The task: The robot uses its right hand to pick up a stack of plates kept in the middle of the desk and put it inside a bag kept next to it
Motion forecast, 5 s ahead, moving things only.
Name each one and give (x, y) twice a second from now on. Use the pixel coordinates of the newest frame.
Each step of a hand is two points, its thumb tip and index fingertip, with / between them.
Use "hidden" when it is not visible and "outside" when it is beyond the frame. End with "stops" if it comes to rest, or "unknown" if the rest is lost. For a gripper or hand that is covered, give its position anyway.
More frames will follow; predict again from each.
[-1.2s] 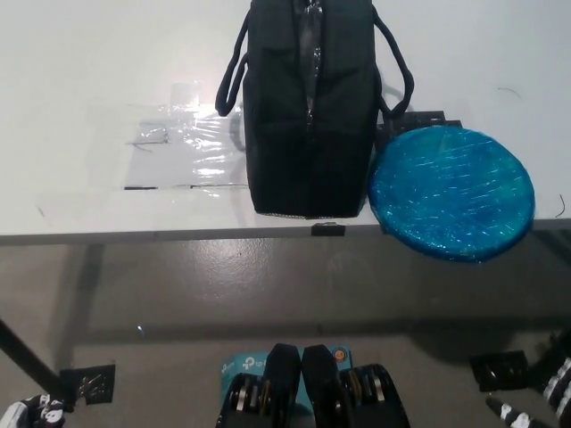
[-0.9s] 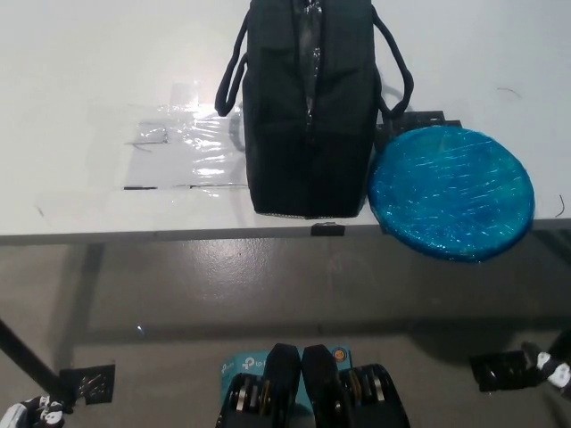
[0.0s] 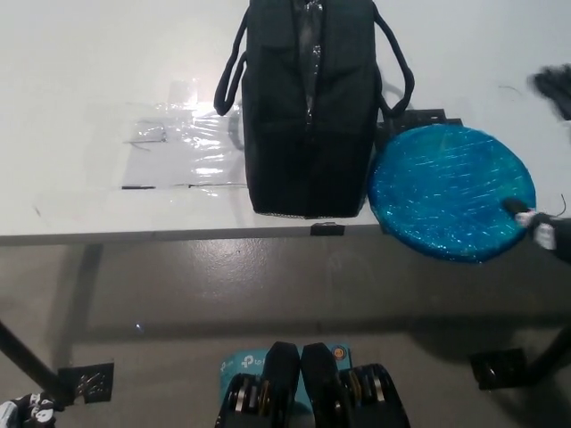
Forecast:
blue wrapped plate stack: (451, 193) (451, 193) (451, 193) (451, 193) (451, 193) (448, 189) (439, 184) (428, 181) (448, 160) (483, 145) (496, 84)
right robot hand: (504, 203)/(532, 80) (459, 238)/(441, 128) (450, 267)/(424, 160) (455, 279)/(433, 178) (465, 286)/(446, 192) (463, 274)/(443, 197) (446, 243)/(426, 192) (417, 225)/(415, 183) (445, 185)/(453, 150) (488, 144)/(504, 121) (524, 54)/(542, 41)
left robot hand: (62, 407)/(36, 399) (62, 407)/(35, 398) (60, 407)/(34, 396) (58, 407)/(34, 396) (56, 404)/(31, 394) (52, 394)/(27, 386) (53, 394)/(27, 386) (56, 404)/(29, 394) (60, 407)/(33, 396) (60, 409)/(33, 398) (60, 411)/(33, 400)

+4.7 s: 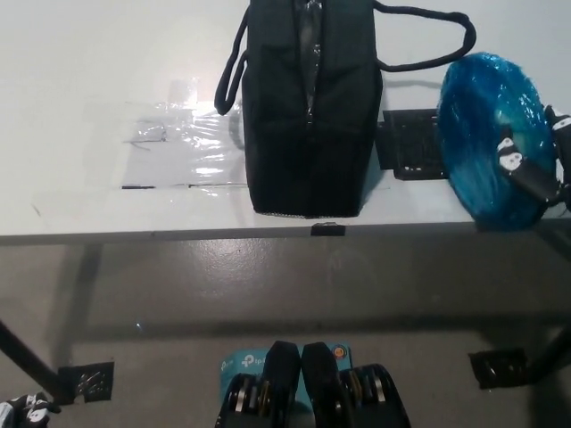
blue wrapped plate stack: (497, 141) (495, 52) (489, 0) hidden (393, 0) (369, 0) (337, 0) (311, 0) (324, 4) (312, 24) (312, 47)
right robot hand: (505, 128)/(524, 111) (531, 29)/(548, 18) outside outside outside outside outside outside outside outside (297, 14)/(327, 7)
left robot hand: (60, 409)/(33, 399) (60, 411)/(33, 400) (59, 410)/(33, 400) (58, 416)/(31, 405) (59, 420)/(31, 409) (57, 426)/(29, 422) outside outside outside outside outside

